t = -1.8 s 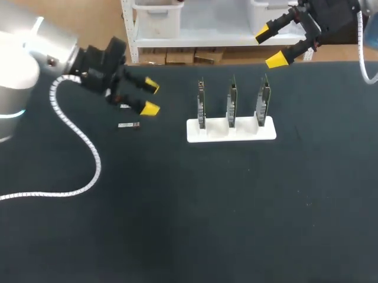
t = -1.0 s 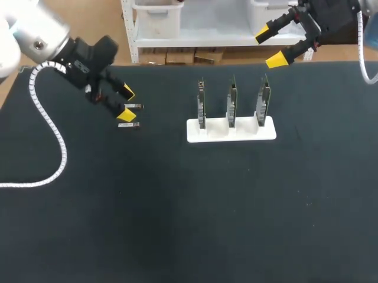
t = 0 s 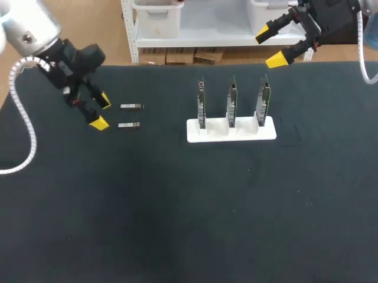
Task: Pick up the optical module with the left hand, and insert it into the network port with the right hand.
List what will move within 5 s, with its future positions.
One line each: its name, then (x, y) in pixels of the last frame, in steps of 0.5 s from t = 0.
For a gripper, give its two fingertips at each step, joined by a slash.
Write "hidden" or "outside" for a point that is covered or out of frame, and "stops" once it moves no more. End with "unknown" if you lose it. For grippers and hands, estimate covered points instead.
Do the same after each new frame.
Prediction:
robot's left gripper: (106, 107)/(103, 127) (125, 117)/(125, 136) (124, 116)/(125, 134) (119, 119)/(121, 139) (118, 119)/(120, 138) (120, 115)/(122, 136) (122, 119)/(124, 140) (121, 120)/(123, 142) (122, 119)/(123, 140) (123, 119)/(124, 140) (122, 117)/(123, 137)

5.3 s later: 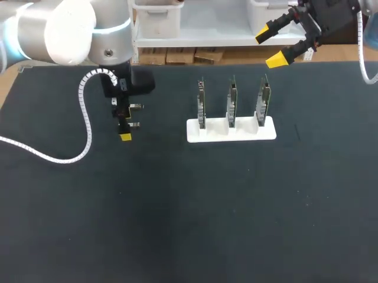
small silver optical module: (129, 125) (129, 125) (129, 125) (129, 125) (129, 125) (129, 125) (129, 125) (129, 125) (130, 125) (137, 114) (142, 103)
robot's left gripper: (127, 118)/(126, 138) (122, 120)/(124, 140) (120, 117)/(121, 136) (121, 118)/(122, 137) (121, 117)/(122, 136) (119, 117)/(121, 136) (119, 117)/(120, 135) (121, 119)/(123, 134) (121, 128)/(121, 131) (129, 118)/(129, 121) (135, 107)/(134, 110)

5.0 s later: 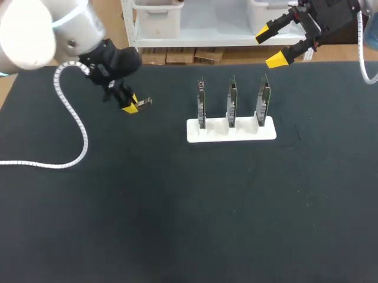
small silver optical module: (142, 103) (147, 90) (151, 77) (160, 65) (184, 61) (187, 57) (190, 57) (205, 59) (219, 60) (232, 61) (240, 61)
robot's left gripper: (135, 107)/(134, 110) (129, 101)/(128, 105) (134, 94)/(134, 98) (158, 70)/(158, 75) (184, 67)/(183, 72) (185, 60)/(184, 66) (185, 60)/(184, 65) (193, 61)/(192, 66) (219, 60)/(219, 65) (233, 67)/(234, 72) (237, 63)/(237, 68)

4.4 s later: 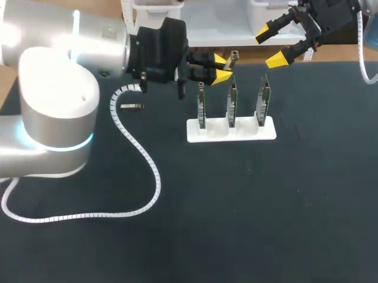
small silver optical module: (231, 61) (239, 61) (247, 62) (249, 63) (247, 65) (245, 67) (246, 65) stops
robot's left gripper: (229, 67)/(229, 72) (237, 63)/(237, 69) (247, 65)/(247, 70) (242, 75)/(243, 80) (244, 72)/(245, 77) (246, 75)/(247, 79) (246, 69)/(247, 74) stops
robot's right gripper: (267, 63)/(257, 41) (267, 63)/(257, 41) (267, 63)/(257, 41) (267, 63)/(257, 41) (267, 63)/(257, 41) (267, 63)/(257, 41) (267, 63)/(257, 41) (267, 63)/(257, 41) (267, 61)/(257, 39) (277, 62)/(263, 38) (256, 71)/(246, 44)

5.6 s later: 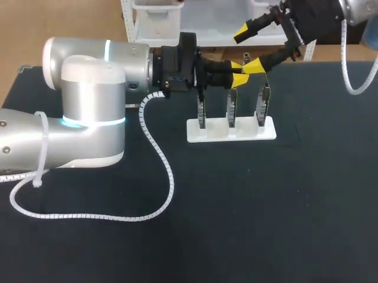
small silver optical module: (246, 63) (246, 63) (245, 62) (244, 61) (242, 60) (241, 58) (241, 58) (241, 58) (241, 61) (242, 73) (241, 77)
robot's left gripper: (246, 72)/(246, 76) (246, 72)/(246, 76) (246, 72)/(246, 76) (244, 71)/(245, 75) (244, 69)/(245, 74) (244, 62)/(248, 86) (241, 62)/(246, 90) (219, 61)/(223, 89) (212, 55)/(216, 84) stops
robot's right gripper: (244, 68)/(235, 41) (244, 67)/(233, 43) (244, 67)/(234, 42) (241, 61)/(236, 49) (241, 59)/(239, 55) (240, 57)/(238, 53) (239, 56)/(238, 52) (239, 56)/(238, 52) (240, 56)/(239, 52) (241, 70)/(240, 67) (239, 76)/(237, 72)

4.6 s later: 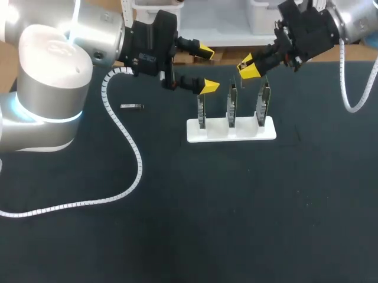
small silver optical module: (243, 75) (240, 77) (238, 78) (239, 81) (234, 76) (236, 75) (235, 75) stops
robot's right gripper: (241, 73)/(240, 70) (239, 76)/(237, 72) (237, 77)/(236, 73) (238, 80)/(237, 76) (232, 74)/(231, 70) (237, 75)/(236, 72) (234, 74)/(232, 70) stops

